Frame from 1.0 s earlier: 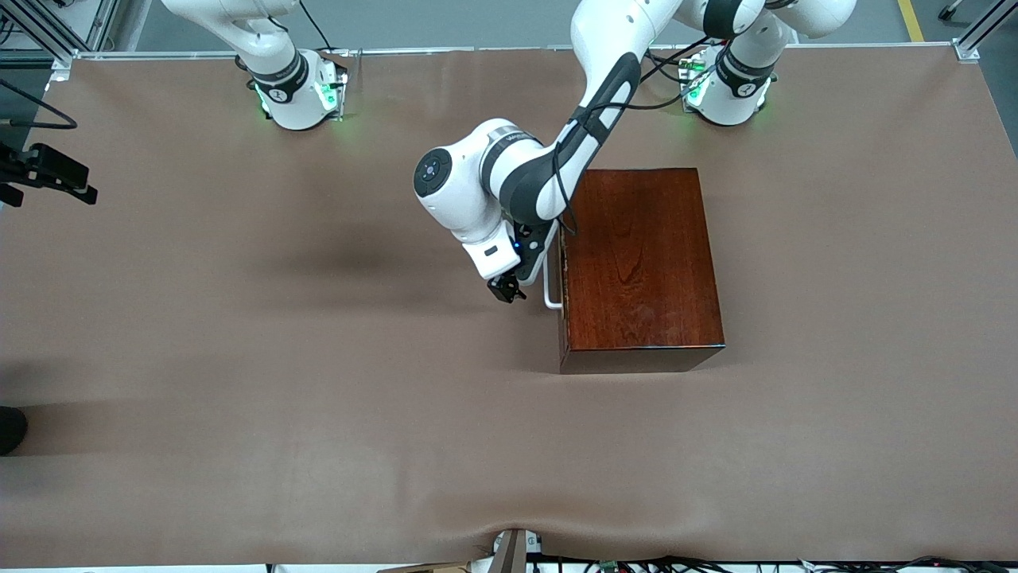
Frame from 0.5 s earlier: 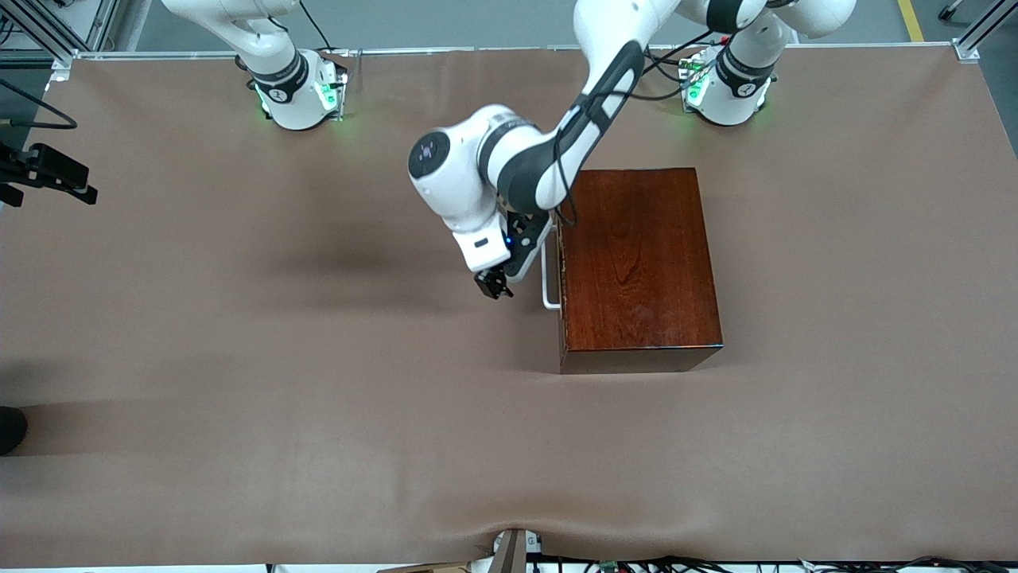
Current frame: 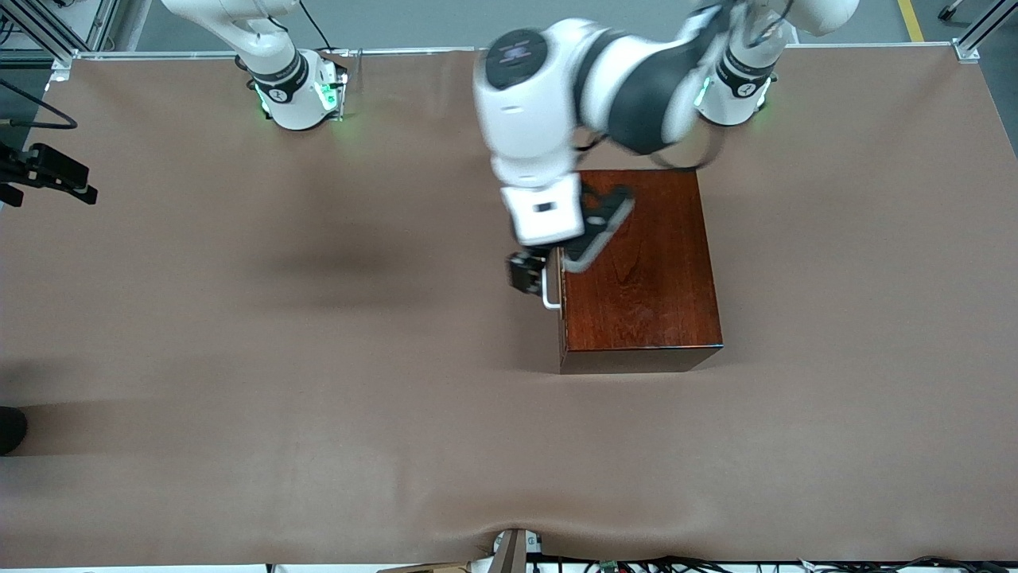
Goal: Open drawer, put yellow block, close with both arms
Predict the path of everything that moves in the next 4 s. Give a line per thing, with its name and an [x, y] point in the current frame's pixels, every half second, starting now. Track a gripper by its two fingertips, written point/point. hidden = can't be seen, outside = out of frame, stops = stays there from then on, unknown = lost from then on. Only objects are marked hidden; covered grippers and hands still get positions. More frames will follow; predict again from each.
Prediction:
robot's left gripper: [540, 293]/[573, 251] [679, 308]/[718, 265] [786, 275]/[835, 243] [829, 240]/[892, 223] [864, 208]/[933, 205] [847, 191]/[916, 192] [859, 178]/[930, 178] [851, 169]/[923, 170] [851, 168]/[923, 170]

